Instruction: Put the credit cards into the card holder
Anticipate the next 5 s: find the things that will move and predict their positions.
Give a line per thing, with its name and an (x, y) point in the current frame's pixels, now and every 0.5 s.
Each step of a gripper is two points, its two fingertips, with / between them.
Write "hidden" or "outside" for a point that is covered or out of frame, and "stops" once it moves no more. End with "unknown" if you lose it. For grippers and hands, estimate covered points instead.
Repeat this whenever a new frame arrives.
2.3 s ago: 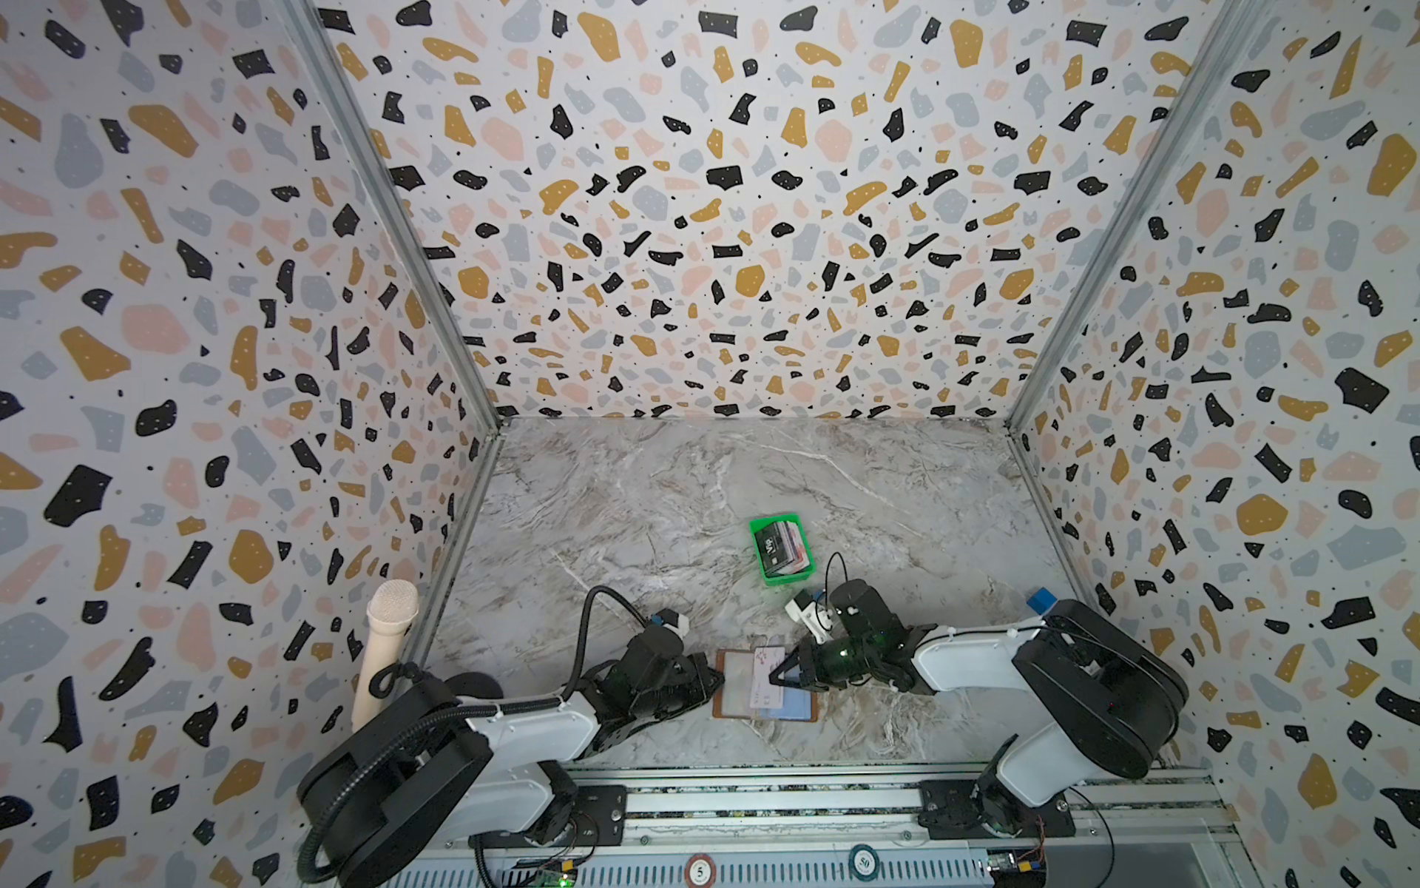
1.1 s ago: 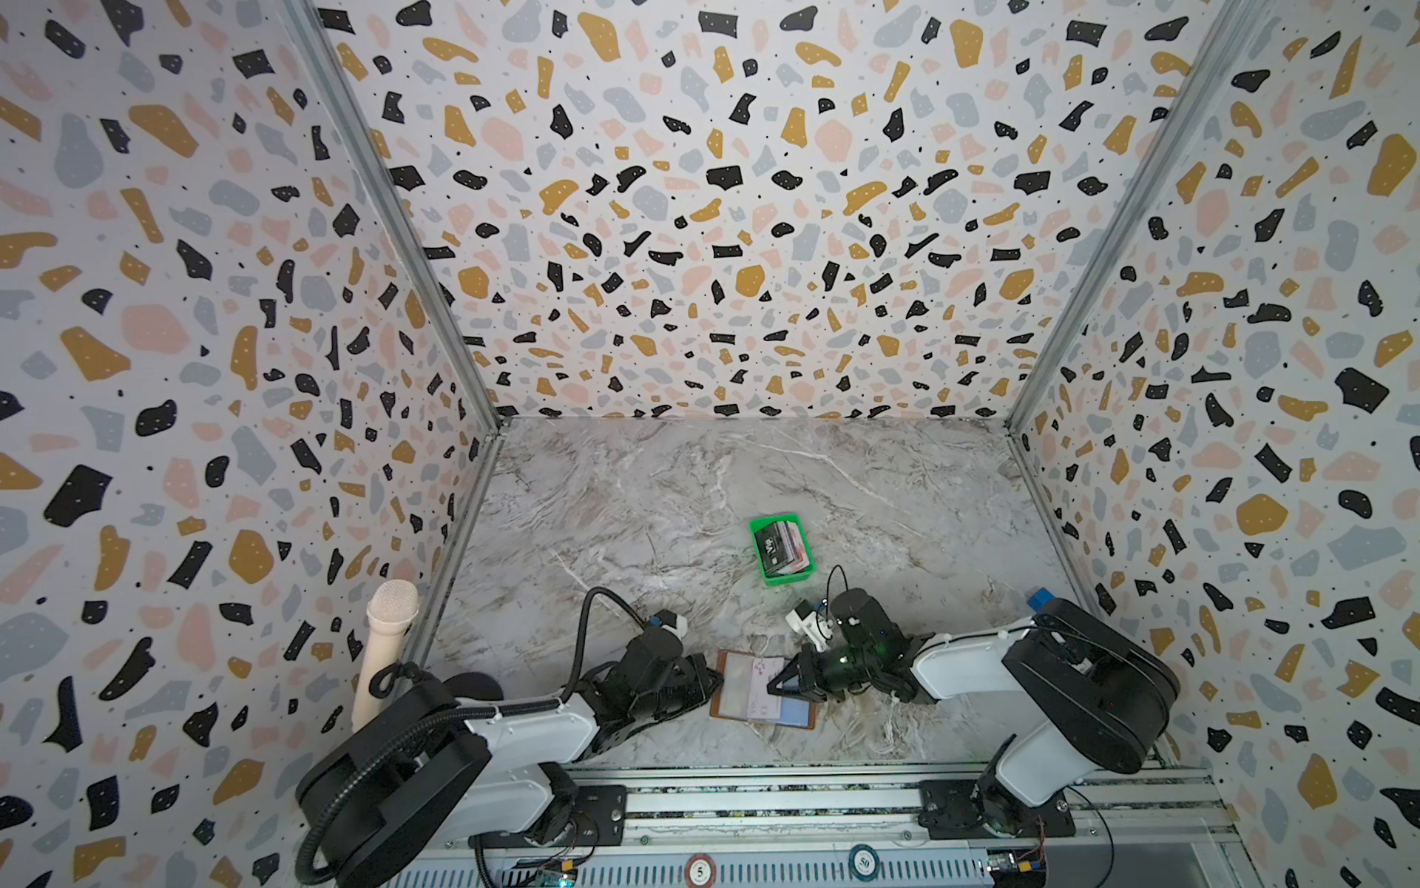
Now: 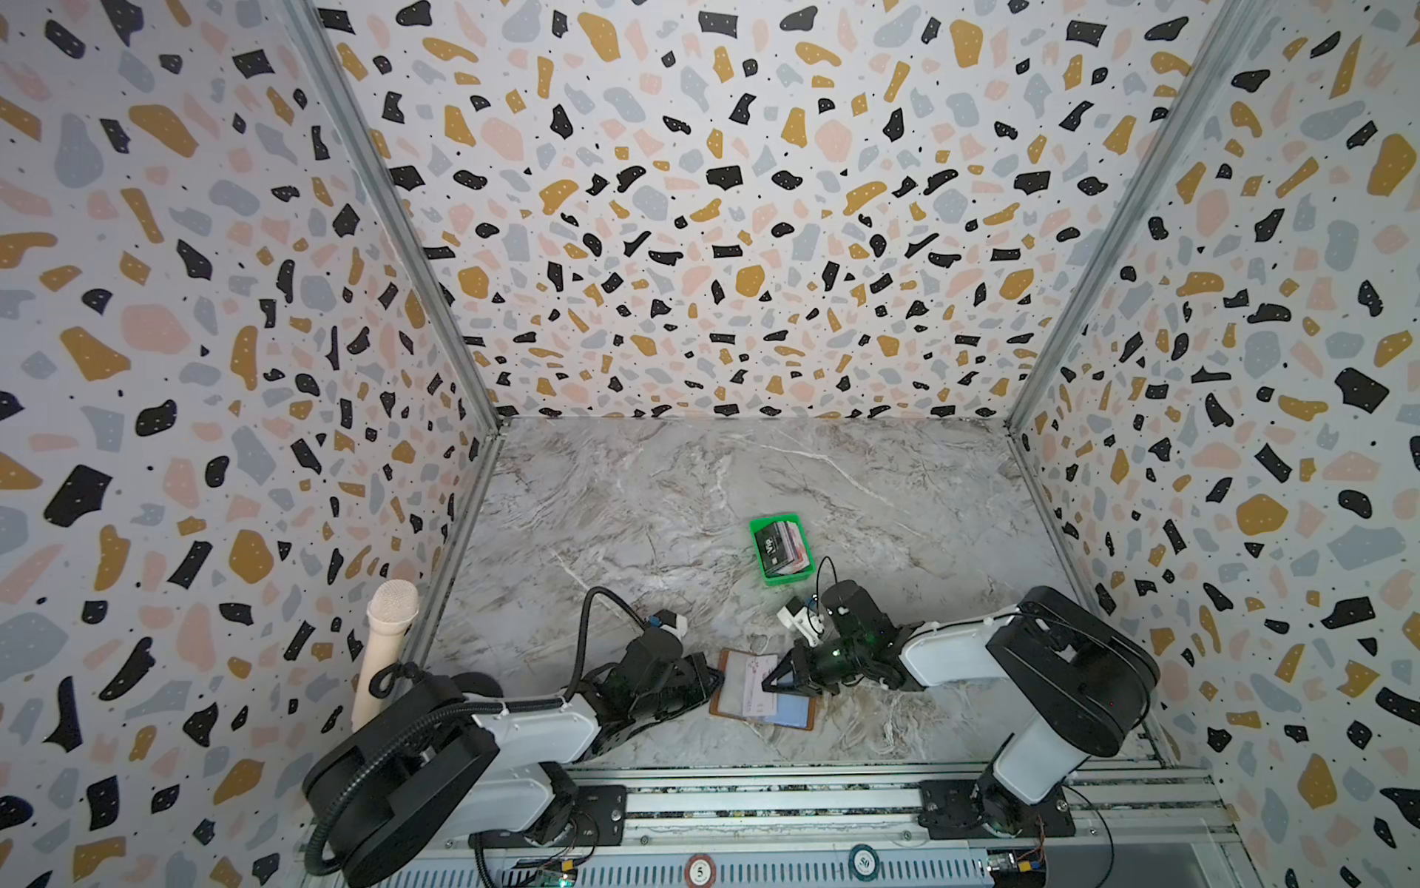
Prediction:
brown card holder with clear sleeves: (763, 688) (765, 679) (767, 670) (769, 665) (770, 660) (772, 659) (769, 659) (759, 657) stops
pale pink credit card: (761, 686) (756, 679) (751, 672) (753, 667) (756, 662) (757, 662) (748, 661) (737, 660) stops
robot's left gripper: (723, 680)/(723, 680) (724, 677)/(724, 677) (724, 678)/(724, 678) (727, 676)/(727, 676) (727, 666)/(727, 666) (727, 664)/(727, 664) (729, 662)/(729, 662) (711, 644)/(714, 643) (718, 632)/(724, 631) (728, 655)/(729, 654) (732, 654)/(732, 654)
robot's right gripper: (764, 685)/(764, 686) (764, 677)/(764, 677) (764, 665)/(764, 665) (757, 658)/(767, 659) (777, 639)/(786, 637) (774, 639)/(774, 639) (756, 659)/(757, 659) (782, 611)/(797, 607) (766, 594)/(792, 585) (759, 652)/(780, 639) (769, 647)/(775, 644)

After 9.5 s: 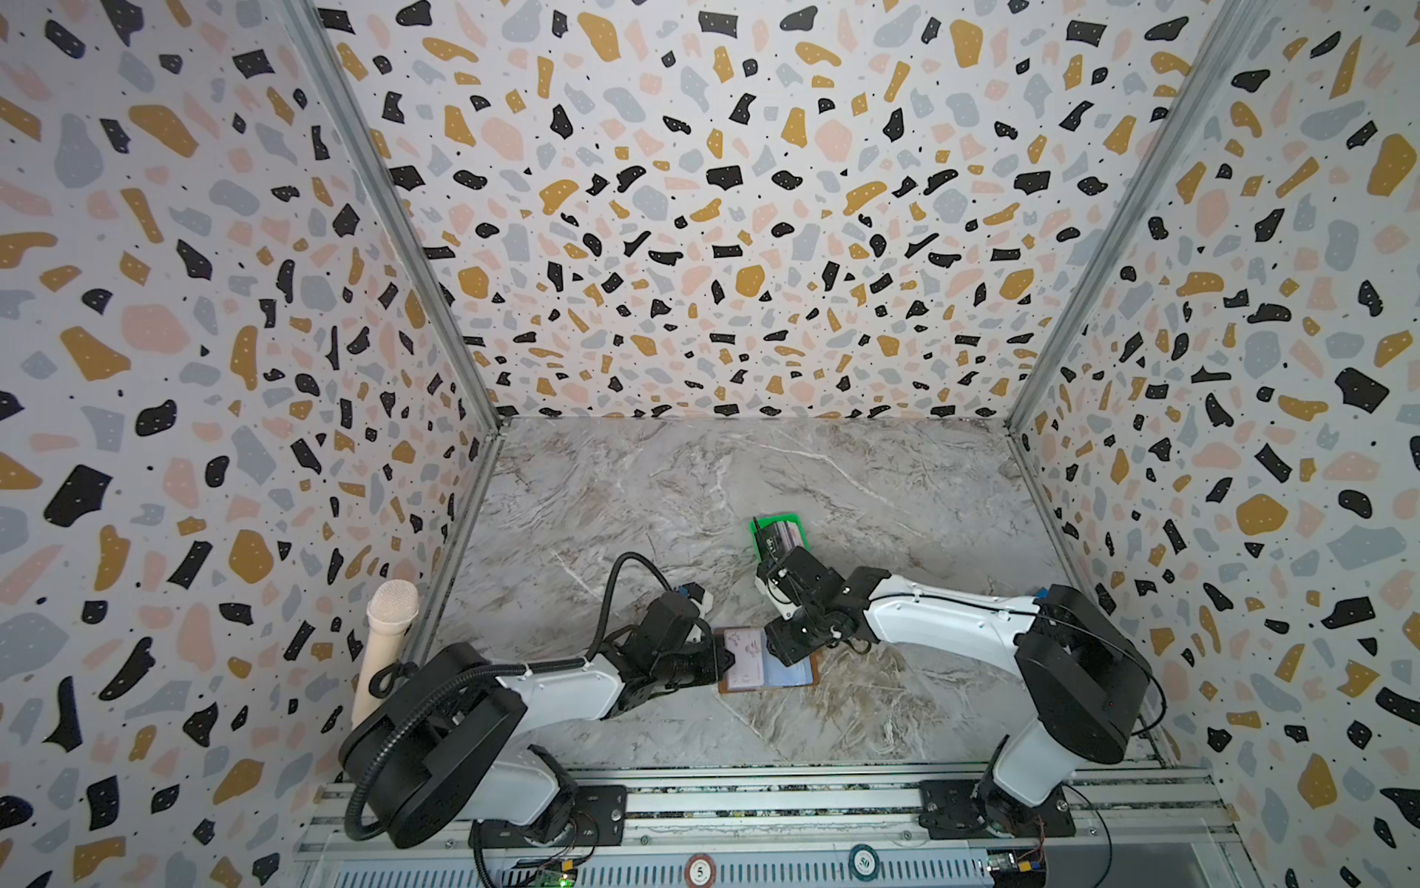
robot's right gripper: (764, 648)/(785, 636) (770, 636)/(793, 624) (772, 654)/(792, 644) (768, 657)/(788, 648) (753, 665)/(773, 655) (738, 663)/(757, 653) (724, 674)/(743, 663) (727, 671)/(747, 658) (742, 649)/(761, 641) (753, 649)/(773, 641) (751, 657)/(772, 648)

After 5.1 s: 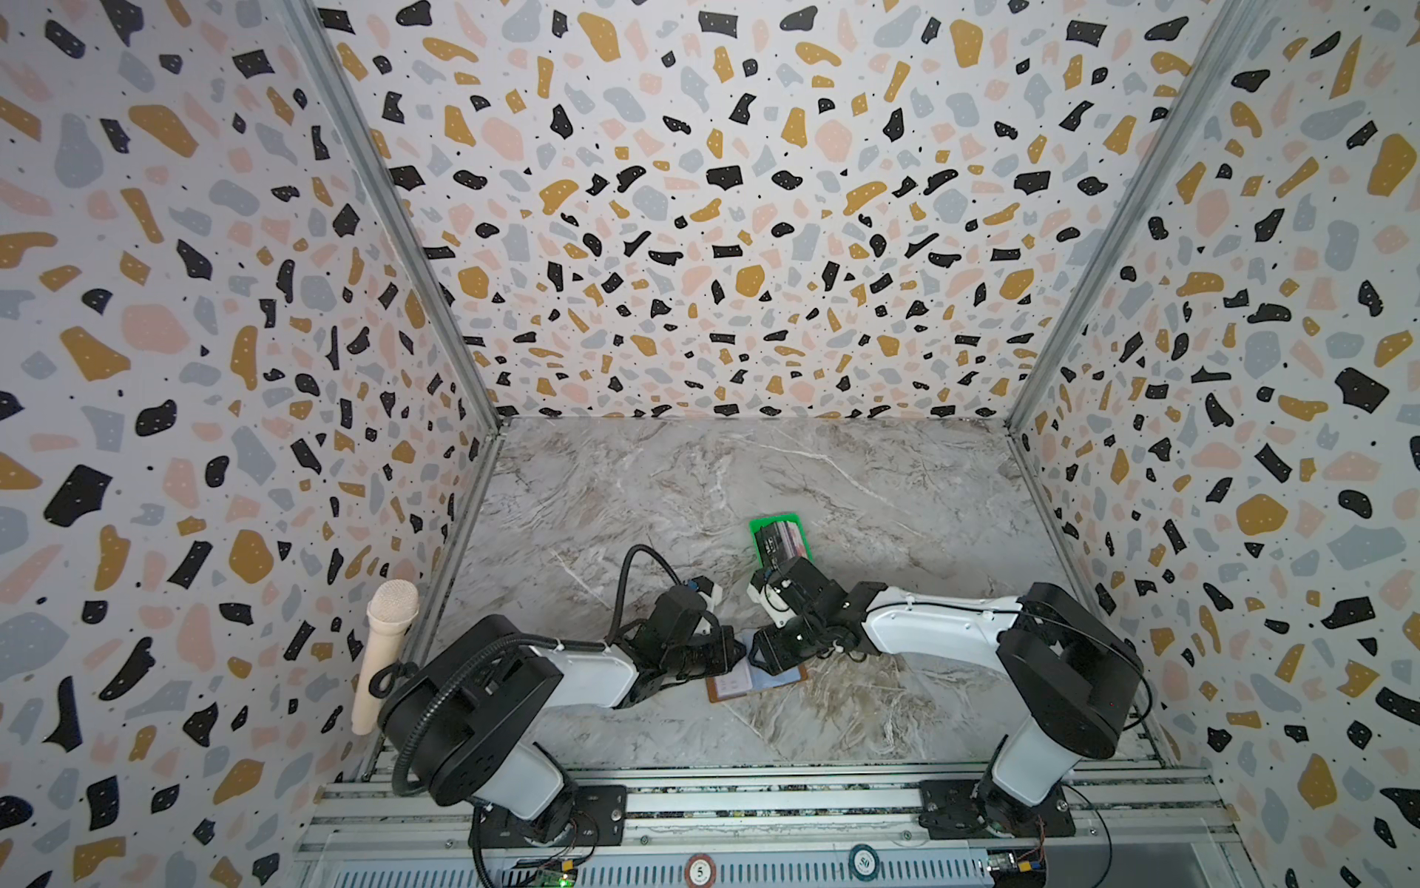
robot's left gripper: (744, 653)/(744, 653) (747, 654)/(747, 654) (721, 639)/(721, 639) (698, 644)/(700, 644) (703, 625)/(704, 625) (701, 654)/(701, 654) (716, 647)/(716, 647) (689, 657)/(689, 657) (713, 653)/(713, 653) (711, 580)/(718, 578) (714, 596)/(722, 593)
robot's right gripper: (746, 659)/(767, 650) (732, 671)/(751, 662) (717, 668)/(736, 657) (683, 681)/(701, 663) (726, 634)/(745, 620) (764, 656)/(783, 645) (794, 639)/(820, 630) (790, 549)/(820, 543) (799, 555)/(828, 549) (782, 547)/(819, 539) (767, 547)/(806, 537)

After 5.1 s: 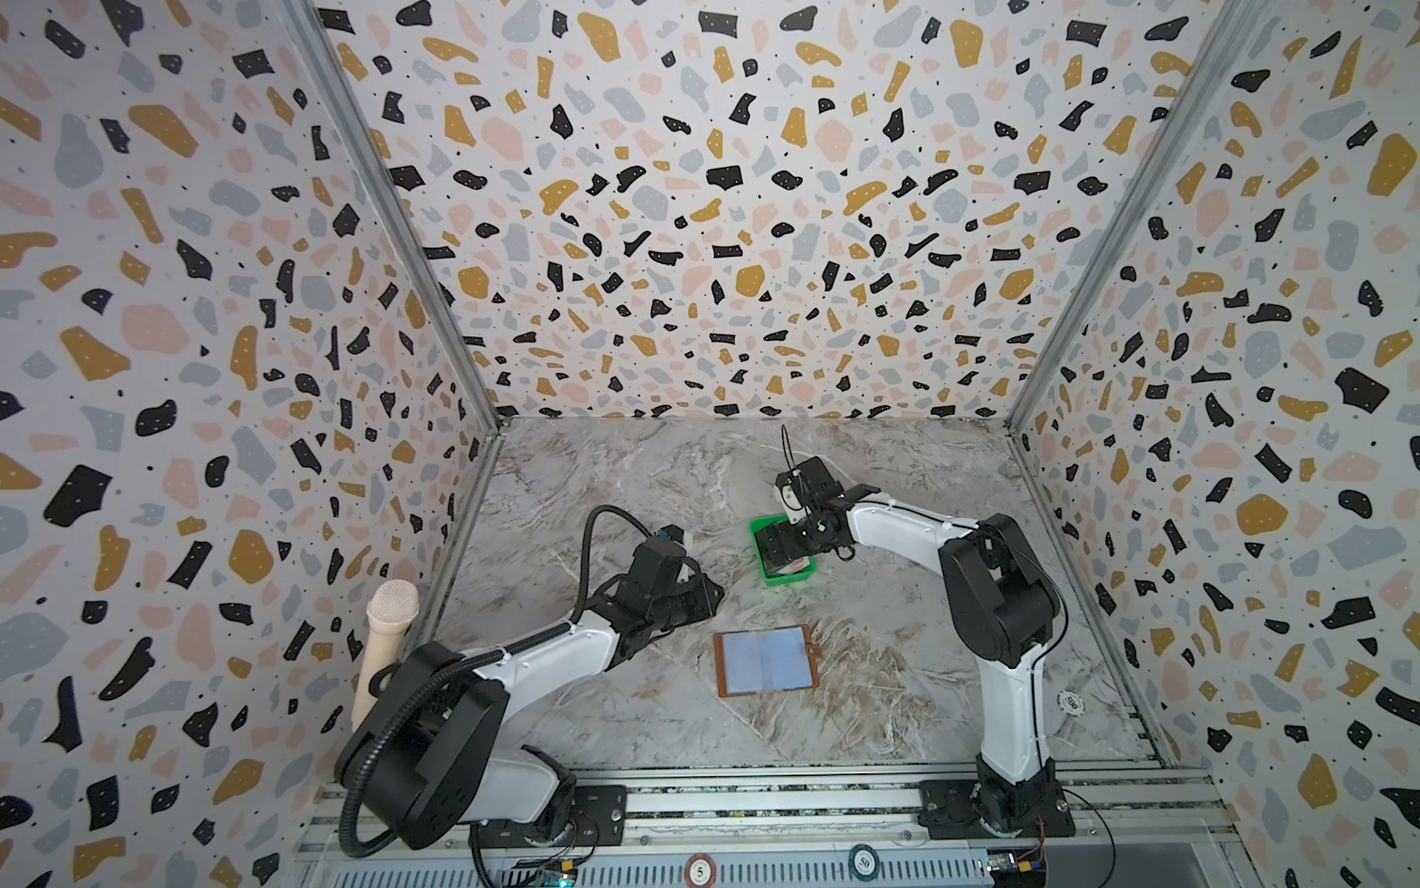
green tray of cards: (781, 546) (780, 551) (764, 565) (760, 565) (757, 569) (754, 577) stops
robot's left gripper: (715, 595)/(723, 593) (727, 577)/(735, 575) (729, 563)/(738, 560) (735, 561)/(740, 558) (734, 558)/(735, 558) (723, 569)/(724, 568) stops
robot's right gripper: (766, 549)/(805, 539) (766, 556)/(794, 547) (749, 567)/(777, 560) (744, 567)/(773, 561) (741, 568)/(774, 560) (744, 571)/(782, 558) (747, 568)/(786, 553) (747, 563)/(784, 547) (746, 555)/(782, 539) (735, 568)/(773, 551) (748, 577)/(783, 561)

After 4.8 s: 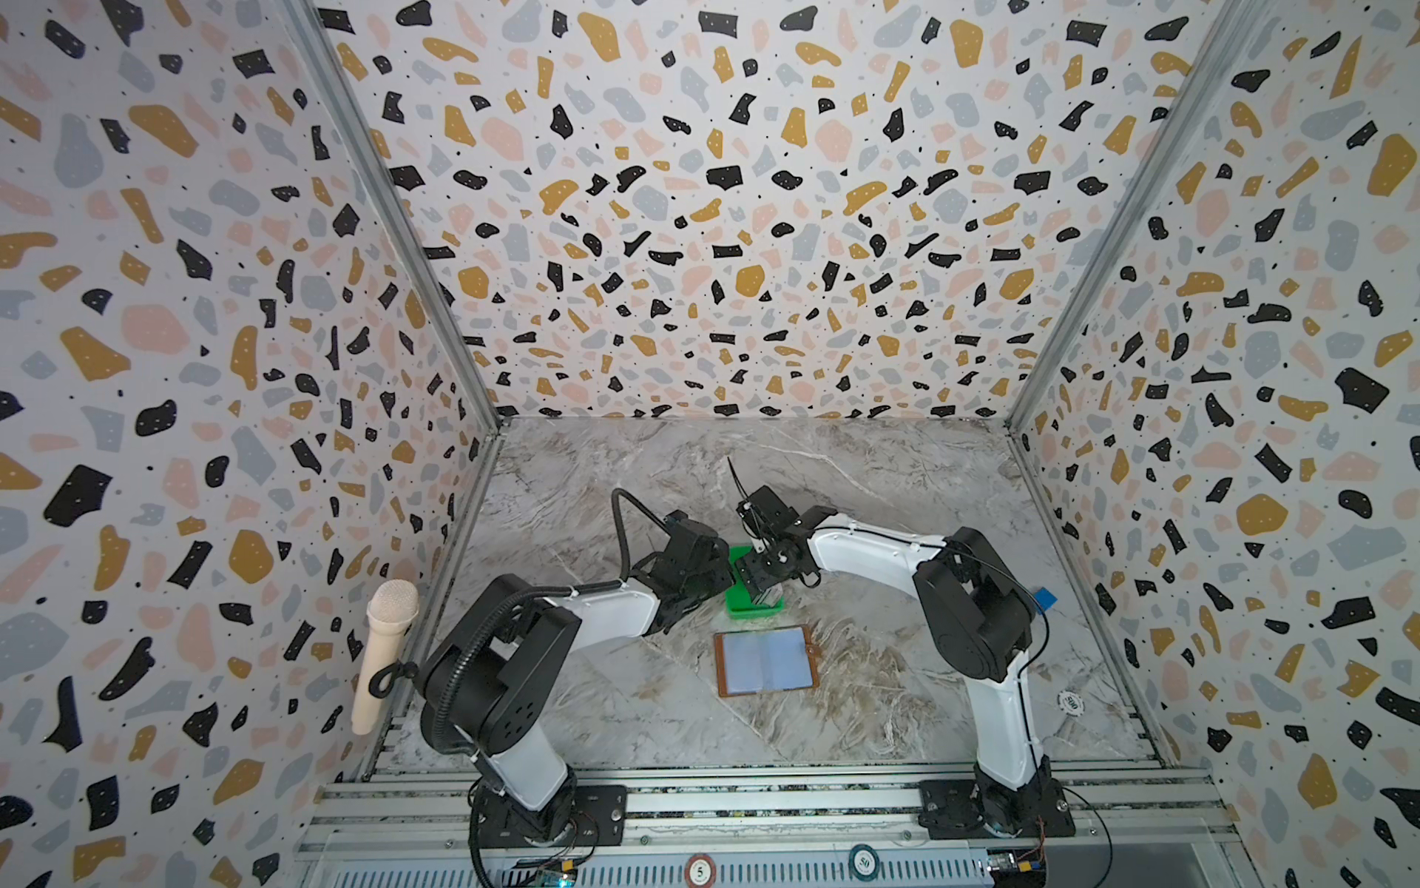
robot's right gripper: (745, 576)/(781, 561) (750, 571)/(787, 552) (753, 563)/(779, 549) (745, 560)/(783, 543) (764, 558)/(801, 546) (768, 557)/(803, 547) (768, 558)/(803, 548) (744, 563)/(781, 554) (726, 573)/(762, 563) (754, 559)/(791, 550) (763, 557)/(799, 549)

